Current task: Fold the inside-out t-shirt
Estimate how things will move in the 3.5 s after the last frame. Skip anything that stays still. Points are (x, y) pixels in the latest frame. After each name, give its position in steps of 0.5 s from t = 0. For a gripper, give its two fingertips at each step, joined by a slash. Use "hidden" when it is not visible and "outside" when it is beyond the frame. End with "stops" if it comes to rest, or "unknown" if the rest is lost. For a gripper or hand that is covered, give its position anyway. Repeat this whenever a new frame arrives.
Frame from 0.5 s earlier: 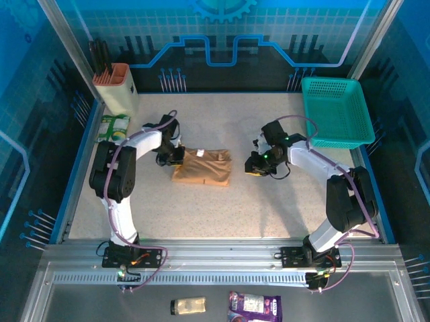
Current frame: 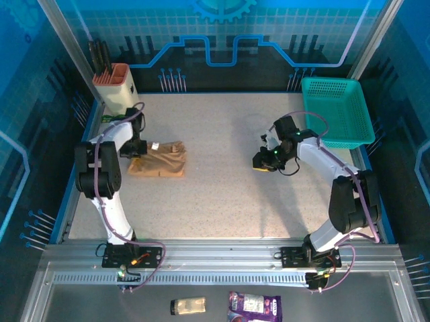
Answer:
folded tan t-shirt: (159, 160) (154, 147) (149, 134) stops
robot's left gripper: (135, 157)/(135, 157) (143, 126)/(143, 126) (128, 135)/(128, 135) (129, 134)/(132, 133) (117, 125)/(134, 118) (123, 160)/(145, 153) (138, 151)/(159, 149) (144, 150)/(165, 151)
robot's right gripper: (253, 167)/(257, 168) (260, 164)/(263, 165) (260, 164)/(263, 165) (262, 164)/(266, 165) (271, 158)/(293, 161) (276, 155)/(299, 153) (276, 155)/(299, 151) (277, 151)/(299, 147)

